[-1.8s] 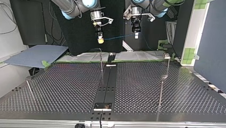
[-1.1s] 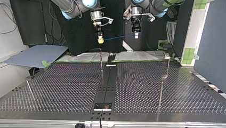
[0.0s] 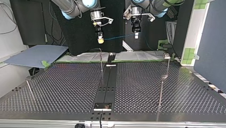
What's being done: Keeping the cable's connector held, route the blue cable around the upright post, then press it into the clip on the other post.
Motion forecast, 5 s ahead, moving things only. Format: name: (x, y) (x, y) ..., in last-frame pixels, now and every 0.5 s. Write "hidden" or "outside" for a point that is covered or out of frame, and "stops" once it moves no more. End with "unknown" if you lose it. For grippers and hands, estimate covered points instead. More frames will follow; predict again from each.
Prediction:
blue cable: (129, 35) (129, 35) (129, 35) (129, 35) (129, 35) (129, 34) (129, 35) (129, 35) (130, 35) (132, 39) (135, 47)
robot's left gripper: (136, 37) (136, 37) (136, 37) (136, 37) (136, 37) (136, 36) (136, 36) (136, 36) (136, 37) (140, 40) (146, 49)
robot's right gripper: (101, 41) (101, 41) (101, 41) (101, 41) (101, 41) (101, 41) (100, 41) (102, 40) (101, 39) (105, 44) (108, 52)

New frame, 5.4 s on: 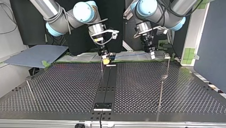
blue cable: (137, 54) (143, 65) (152, 74) (159, 84) (161, 92) (158, 92) (153, 90) (150, 88) (148, 87) (146, 85) (145, 83)
robot's left gripper: (152, 57) (166, 67) (183, 80) (190, 94) (191, 103) (181, 98) (169, 92) (164, 89) (161, 88) stops
robot's right gripper: (106, 60) (107, 68) (109, 77) (114, 82) (114, 90) (114, 96) (117, 87) (116, 74) (115, 66) (114, 59) (114, 55)

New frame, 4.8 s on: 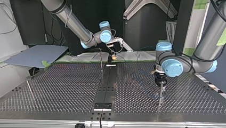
blue cable: (145, 84) (144, 82) (142, 80) (140, 78) (139, 77) (138, 76) (137, 76) (137, 76) (137, 75) stops
robot's left gripper: (160, 88) (160, 88) (160, 87) (160, 87) (161, 87) (161, 87) (161, 86) (159, 87) (159, 84) (162, 82) (167, 84)
robot's right gripper: (114, 56) (111, 50) (106, 46) (100, 42) (96, 43) (92, 45) (90, 44) stops

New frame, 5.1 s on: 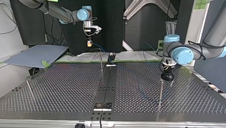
robot's left gripper: (167, 83) (165, 79) (166, 77) (166, 72) (172, 72) (184, 78) (176, 80) (172, 81) (168, 74) (168, 72) (174, 71)

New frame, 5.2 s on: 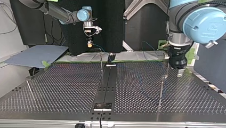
robot's left gripper: (177, 71) (178, 71) (171, 72) (155, 78) (142, 83) (139, 82) (140, 83) (142, 85) (143, 86) (142, 82) (139, 74)

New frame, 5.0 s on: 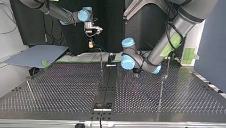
robot's left gripper: (139, 74) (135, 69) (131, 69) (124, 65) (118, 59) (113, 55) (109, 52) (110, 52) (109, 52) (107, 54) (105, 53)

